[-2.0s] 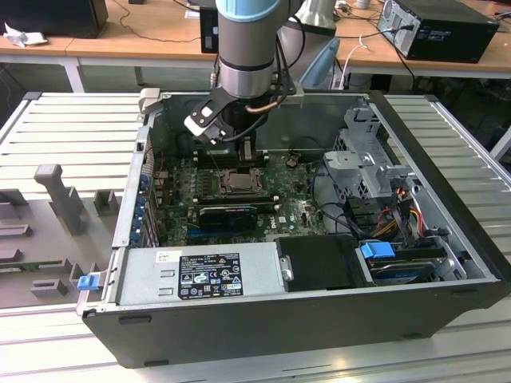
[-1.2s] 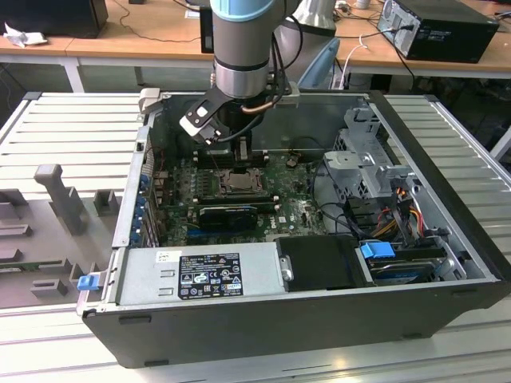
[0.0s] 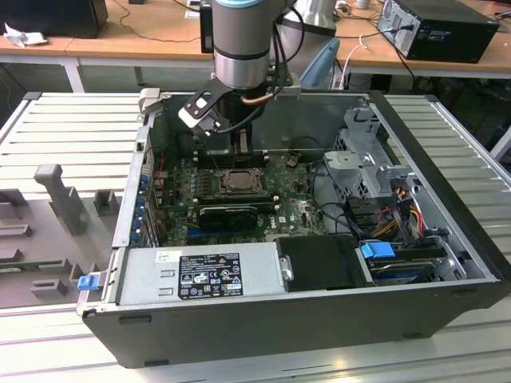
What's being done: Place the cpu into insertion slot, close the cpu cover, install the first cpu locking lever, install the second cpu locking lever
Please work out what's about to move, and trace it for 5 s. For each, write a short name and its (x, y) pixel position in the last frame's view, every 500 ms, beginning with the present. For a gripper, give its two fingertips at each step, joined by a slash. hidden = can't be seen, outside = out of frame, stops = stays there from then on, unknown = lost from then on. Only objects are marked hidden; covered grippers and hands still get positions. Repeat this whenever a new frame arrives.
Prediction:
gripper: (240, 169)/(240, 168) (240, 165)/(240, 165) (240, 163)/(240, 163) (241, 155)/(240, 154) stops

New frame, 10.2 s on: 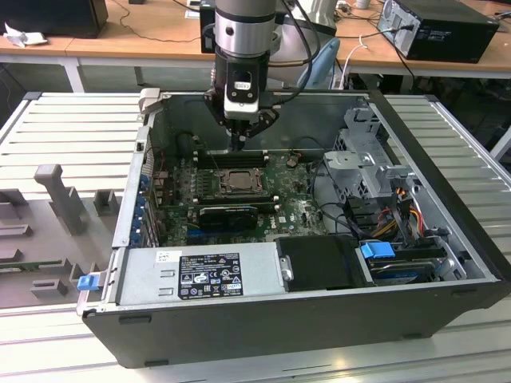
gripper: (237, 151)/(237, 151) (237, 151)/(237, 151) (237, 152)/(237, 152) (236, 152)/(236, 152) (236, 153)/(236, 153) (236, 154)/(235, 154) (236, 156)/(236, 156) (225, 159)/(225, 159) (217, 160)/(217, 161) (200, 163)/(200, 163) (199, 159)/(199, 159)

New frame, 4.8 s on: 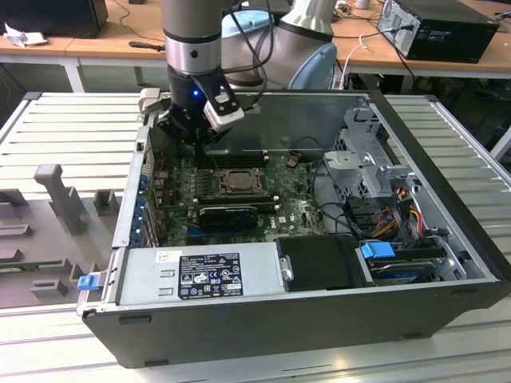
metal cpu locking lever: (212, 156) (212, 156) (212, 156) (212, 156) (223, 157) (236, 162) stops
gripper: (199, 161)/(199, 161) (199, 157)/(199, 157) (199, 153)/(198, 153) (202, 152)/(202, 152) (216, 153)/(215, 153) (230, 154)/(230, 154) (235, 152)/(235, 152) (236, 154)/(236, 154) (238, 158)/(238, 158) (240, 160)/(240, 160) (243, 161)/(243, 161)

